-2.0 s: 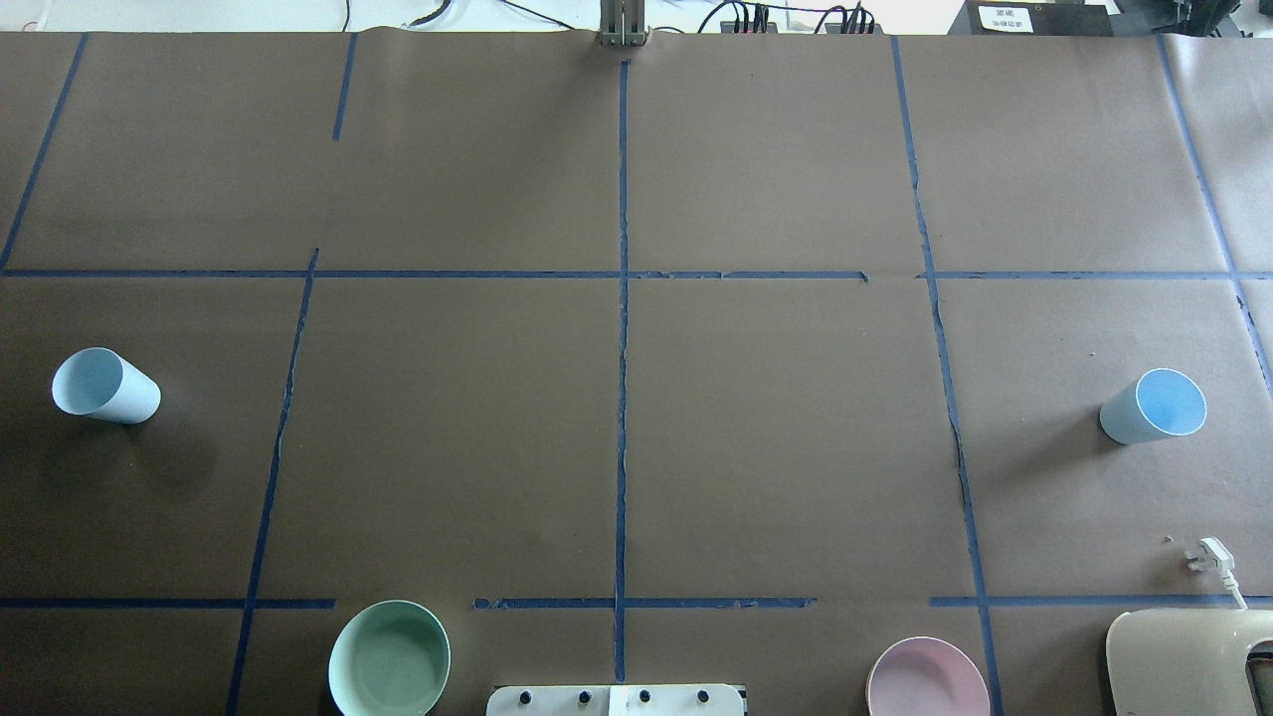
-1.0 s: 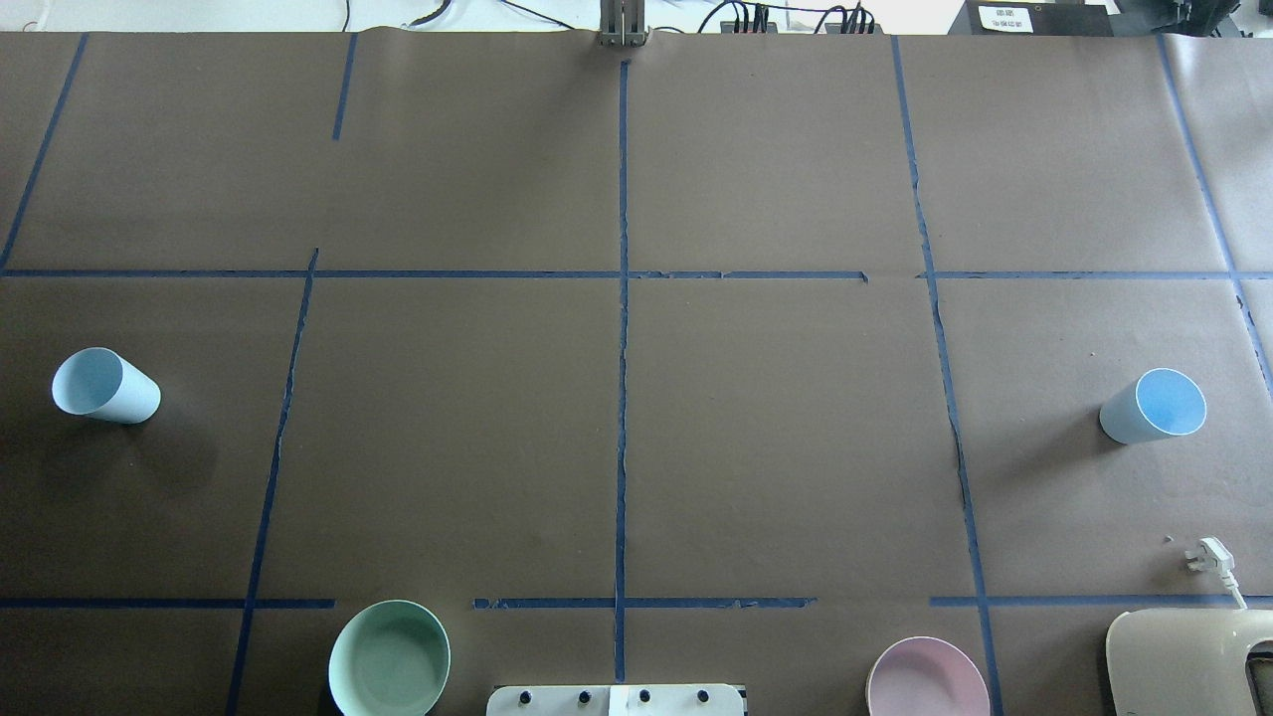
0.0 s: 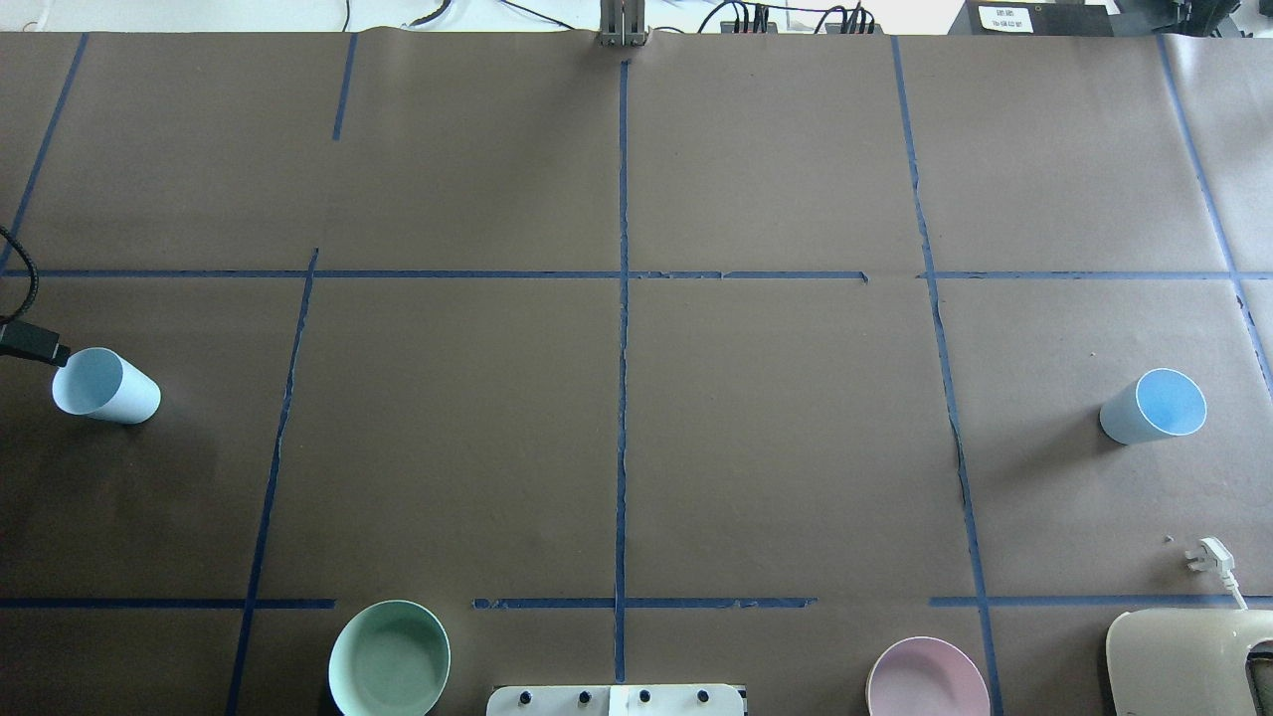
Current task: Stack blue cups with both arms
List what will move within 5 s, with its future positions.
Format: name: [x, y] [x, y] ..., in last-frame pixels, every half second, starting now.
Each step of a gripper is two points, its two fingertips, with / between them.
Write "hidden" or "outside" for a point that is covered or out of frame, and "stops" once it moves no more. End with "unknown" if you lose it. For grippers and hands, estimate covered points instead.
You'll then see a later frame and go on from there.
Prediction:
pale blue cup: [105, 386] [105, 386] [107, 385] [164, 360] [221, 335] [345, 320] [534, 347] [627, 385] stops
left gripper: [68, 358]/[8, 358] [99, 382]/[36, 380] [101, 397]/[48, 395] [154, 368]/[117, 367] [207, 339]/[186, 338] [327, 326]/[315, 324] [515, 356]/[503, 354] [605, 393]/[591, 393] [627, 389]/[581, 392] [421, 325]/[346, 315] [127, 258]/[40, 246]

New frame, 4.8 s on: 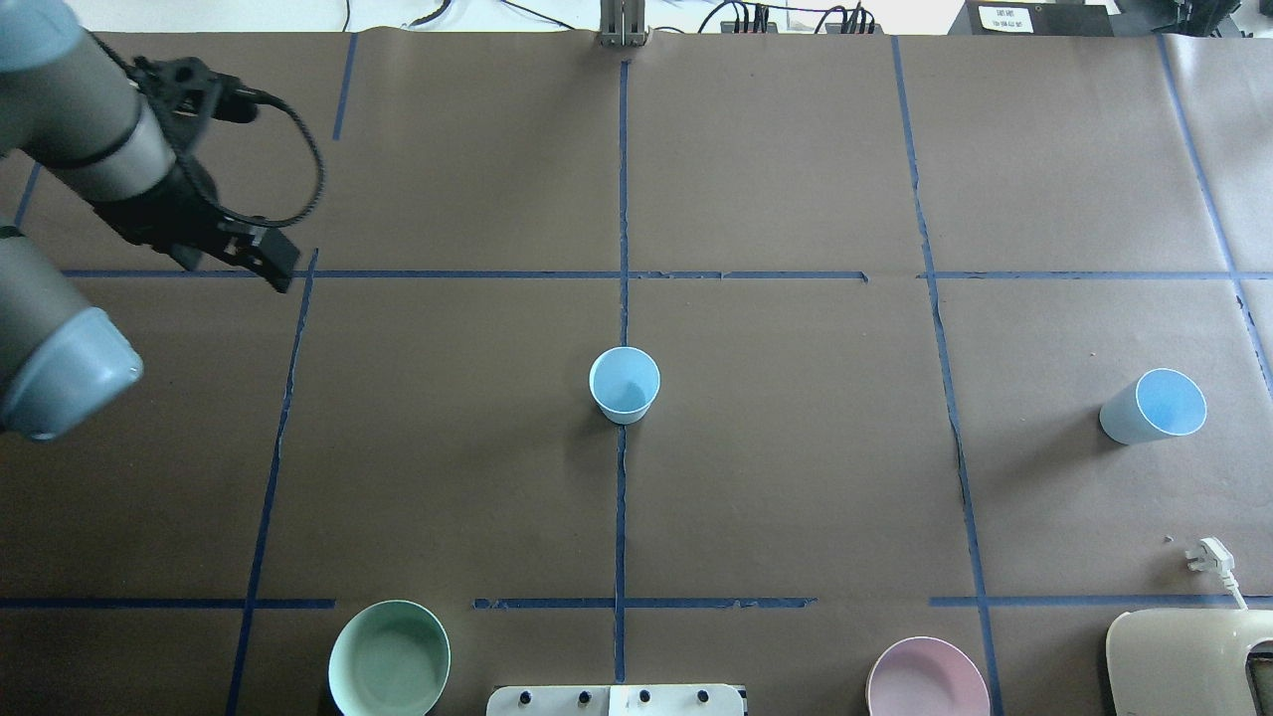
blue cup: [1154, 406] [1154, 406] [1154, 406] [1154, 406] [1154, 406] [1154, 406] [1154, 406] [1131, 390] [1015, 336] [786, 305] [642, 320]
left gripper: [284, 284]/[195, 264] [86, 251]/[0, 241] outside outside outside outside outside outside outside outside outside
right gripper: outside outside outside outside [1208, 378]/[1265, 381] [1168, 404]/[1245, 406] [1162, 409]/[1208, 411] [1141, 391]/[1156, 393] [1034, 341]/[1047, 342] [809, 315]/[820, 319] [667, 334]/[677, 340]

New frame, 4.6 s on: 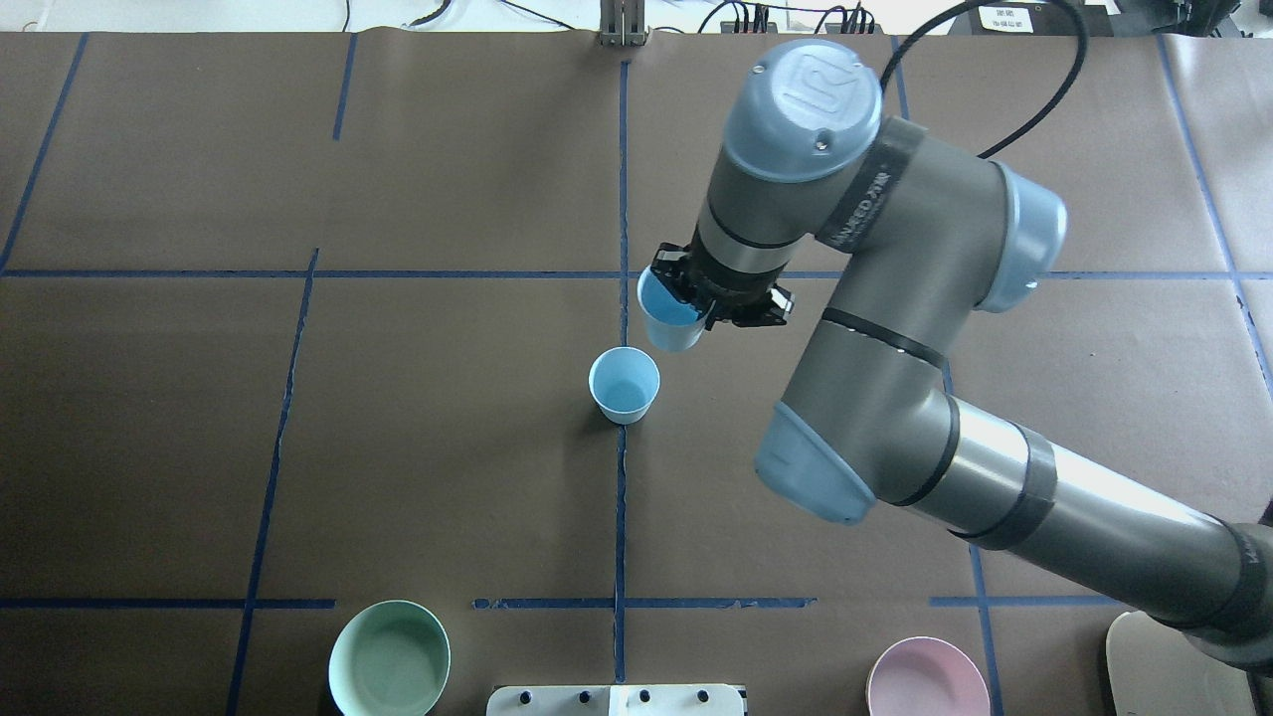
blue cup: [674, 306] [630, 326] [625, 354] [625, 378] stops
right gripper: [700, 318]/[710, 324] [654, 339]/[664, 345] [634, 357]/[669, 370] [633, 359]/[697, 380] [722, 299]/[814, 322] [1110, 266]/[1166, 273] outside outside outside outside outside

